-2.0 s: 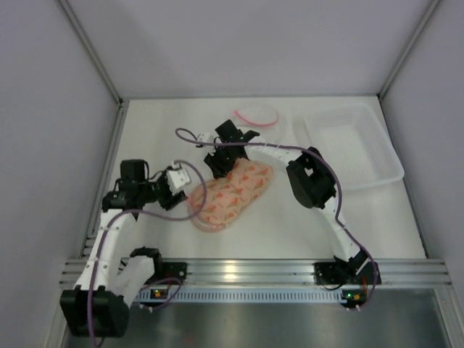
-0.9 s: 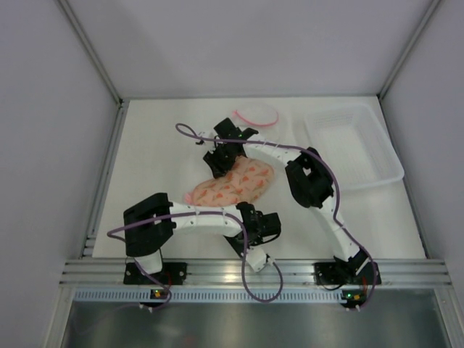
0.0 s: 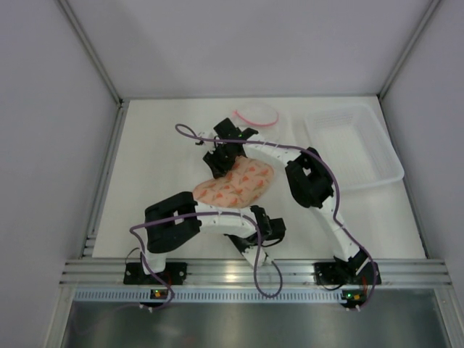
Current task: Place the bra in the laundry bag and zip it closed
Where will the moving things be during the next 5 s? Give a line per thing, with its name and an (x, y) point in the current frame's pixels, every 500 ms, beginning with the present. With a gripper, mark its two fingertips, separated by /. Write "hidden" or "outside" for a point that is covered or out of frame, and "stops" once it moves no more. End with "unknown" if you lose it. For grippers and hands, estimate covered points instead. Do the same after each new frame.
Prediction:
peach patterned laundry bag: (230, 193) (230, 193) (231, 193) (232, 193) (233, 194) (242, 192) (244, 188) (244, 188) (238, 188) (227, 193) (218, 189)
robot's left gripper: (227, 229)/(227, 229) (238, 223)/(229, 230) (229, 225)/(221, 231) (223, 228)/(223, 228) (222, 234)/(222, 234) (227, 231)/(227, 231) (240, 224)/(240, 224) (242, 224)/(242, 224) (240, 226)/(240, 226) (235, 233)/(235, 233) (240, 231)/(240, 231)
robot's right gripper: (216, 178)/(220, 171) (216, 178)/(220, 171) (216, 178)/(220, 171) (216, 178)/(220, 171) (216, 184)/(224, 171) (240, 157)/(254, 145) (273, 180)/(286, 178) (267, 187)/(281, 193) (252, 193)/(263, 197) (250, 181)/(258, 182) (249, 175)/(265, 176)

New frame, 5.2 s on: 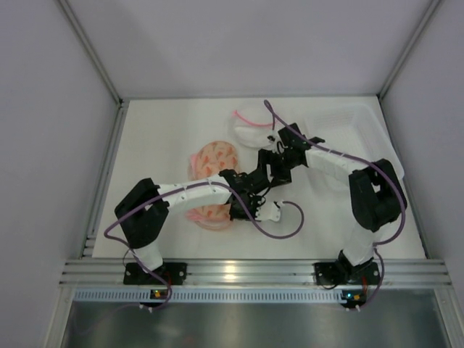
peach patterned laundry bag: (215, 186) (215, 185) (210, 188) (211, 187) (208, 183) (209, 181) (209, 179) (210, 181) (211, 183) (212, 185) (212, 196)
robot's left gripper: (241, 219)/(241, 219) (247, 214)/(247, 214) (247, 215)/(247, 215) (241, 228)/(241, 228) (248, 212)/(248, 212) (255, 200)/(255, 200) (250, 208)/(250, 208) (231, 229)/(231, 229) (244, 210)/(244, 210) (256, 197)/(256, 197) (254, 200)/(254, 200)
robot's right gripper: (254, 184)/(269, 186) (234, 189)/(246, 195) (233, 194)/(233, 195) (236, 191)/(236, 191) (243, 179)/(258, 186) (242, 187)/(253, 196) (241, 184)/(241, 184) (239, 183)/(246, 186) (250, 180)/(265, 186) (251, 177)/(261, 186) (251, 181)/(251, 181)

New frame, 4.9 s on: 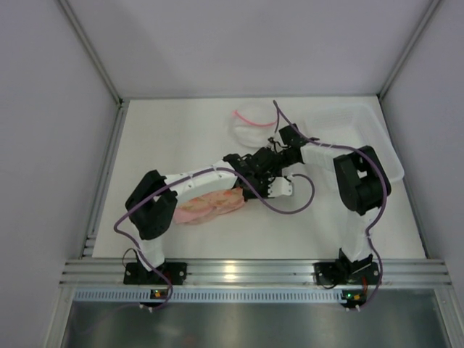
peach patterned laundry bag: (212, 195) (210, 204) (212, 211) (218, 203) (220, 202) (218, 198) (217, 201) (218, 190) (217, 188) (213, 193) (212, 194)
robot's left gripper: (256, 198)/(256, 198) (237, 218)/(237, 218) (235, 214)/(235, 214) (244, 195)/(244, 195) (248, 194)/(248, 194) (239, 217)/(239, 217) (235, 240)/(235, 240) (246, 197)/(246, 197) (249, 198)/(249, 198) (245, 215)/(245, 215) (246, 218)/(246, 218)
robot's right gripper: (251, 182)/(252, 182) (252, 181)/(252, 181) (246, 169)/(258, 176) (251, 173)/(264, 183) (242, 176)/(243, 178) (240, 174)/(241, 174) (237, 168)/(246, 176) (244, 174)/(253, 182) (235, 185)/(236, 185) (237, 187)/(238, 187) (238, 188)/(238, 188)

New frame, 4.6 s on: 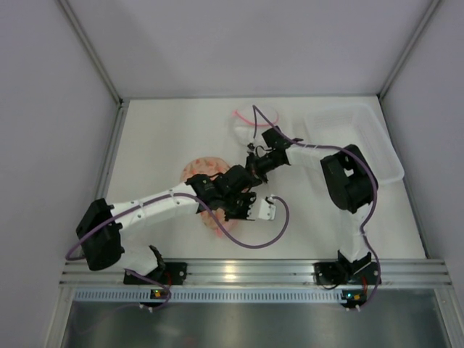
peach patterned laundry bag: (212, 194) (212, 194) (215, 186) (210, 183) (207, 178) (208, 172) (211, 171) (217, 164) (223, 154) stops
robot's left gripper: (247, 218)/(247, 218) (247, 214)/(247, 214) (247, 200)/(247, 200) (242, 193)/(242, 193) (241, 184)/(241, 184) (242, 163)/(242, 163) (245, 156)/(245, 156) (245, 159)/(245, 159) (246, 157)/(246, 157) stops
robot's right gripper: (237, 188)/(238, 188) (237, 188)/(238, 188) (237, 182)/(237, 182) (229, 180)/(239, 186) (270, 157)/(274, 163) (272, 156)/(272, 157) (243, 173)/(243, 174) (234, 175)/(236, 177) (232, 170)/(236, 175) (233, 166)/(234, 168) (232, 168)/(232, 168)

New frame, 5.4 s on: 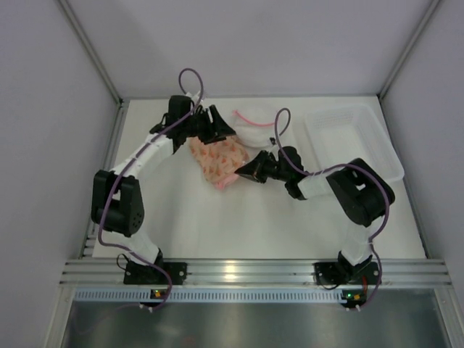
peach patterned laundry bag: (219, 155) (219, 156) (216, 158) (216, 159) (215, 159) (215, 159) (215, 159) (215, 158) (214, 160) (213, 167) (210, 173)
robot's left gripper: (226, 138)/(236, 133) (224, 160)/(231, 169) (228, 171)/(230, 176) (228, 171)/(228, 171) (236, 175)/(236, 175) (229, 161)/(237, 172) (226, 158)/(235, 172) (229, 164)/(230, 166) (233, 169)/(234, 170) (240, 177)/(240, 178) (231, 174)/(232, 174)

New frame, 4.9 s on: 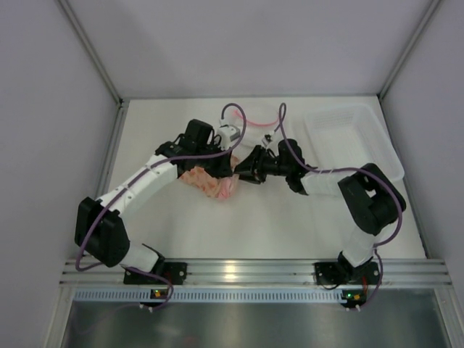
robot's left gripper: (232, 174)/(232, 175) (233, 173)/(233, 173) (234, 173)/(234, 173) (233, 170)/(233, 170) (227, 169)/(229, 170) (226, 162)/(243, 175) (220, 155)/(239, 167) (219, 154)/(238, 166) (206, 153)/(225, 164) (206, 157)/(226, 169) (206, 156)/(227, 170)
robot's right gripper: (231, 170)/(235, 175) (240, 174)/(242, 178) (239, 179)/(242, 181) (235, 182)/(237, 183) (234, 177)/(234, 177) stops

